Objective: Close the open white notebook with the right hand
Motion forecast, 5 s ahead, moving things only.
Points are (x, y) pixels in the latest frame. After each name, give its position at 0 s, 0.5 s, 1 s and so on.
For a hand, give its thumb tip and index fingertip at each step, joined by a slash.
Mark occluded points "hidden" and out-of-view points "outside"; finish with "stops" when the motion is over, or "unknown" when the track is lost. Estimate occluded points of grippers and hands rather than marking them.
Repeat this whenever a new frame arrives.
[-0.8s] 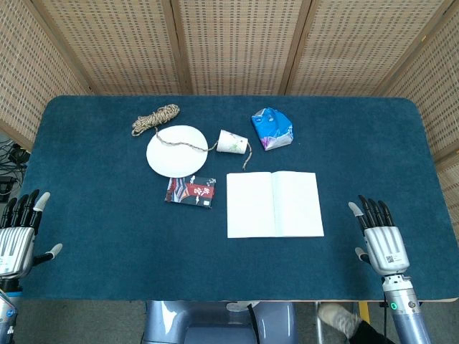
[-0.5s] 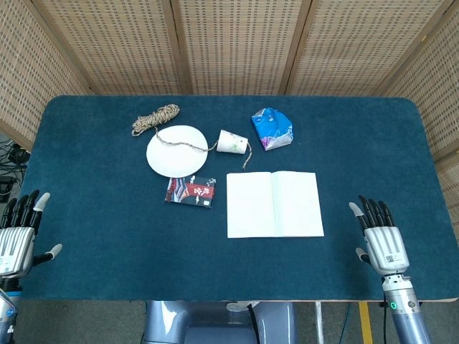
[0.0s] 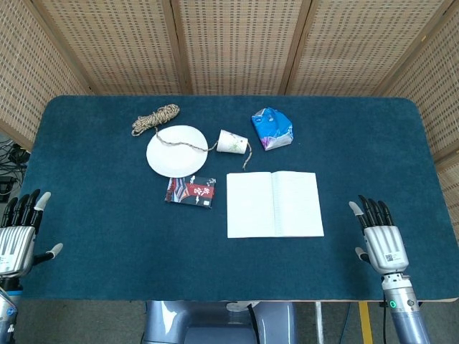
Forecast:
right robot hand: (356, 248)/(350, 202) (352, 245)/(346, 199) (311, 238)/(302, 192) (274, 233)/(261, 187) (260, 234)/(248, 191) (253, 236)/(241, 195) (252, 238)/(240, 199) (251, 240)/(238, 202) (251, 238)/(239, 202) (253, 236)/(240, 201) (254, 228)/(243, 197)

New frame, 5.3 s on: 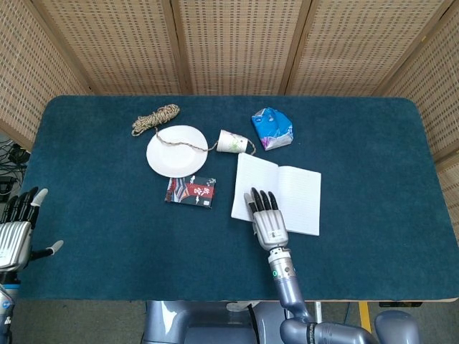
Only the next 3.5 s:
white notebook with yellow spine: (277, 195) (288, 191) (299, 192) (305, 192) (305, 192) (306, 195) stops
left robot hand: (62, 242)/(47, 189) (64, 242)/(48, 190) (65, 243)/(49, 191) (67, 244)/(53, 192) stops
right robot hand: (255, 223)/(245, 193) (264, 216)/(263, 184) (278, 209)/(282, 177) (291, 215)/(295, 177) (295, 218)/(302, 182) (304, 214)/(314, 178) (309, 226)/(312, 181) (359, 246)/(349, 201)

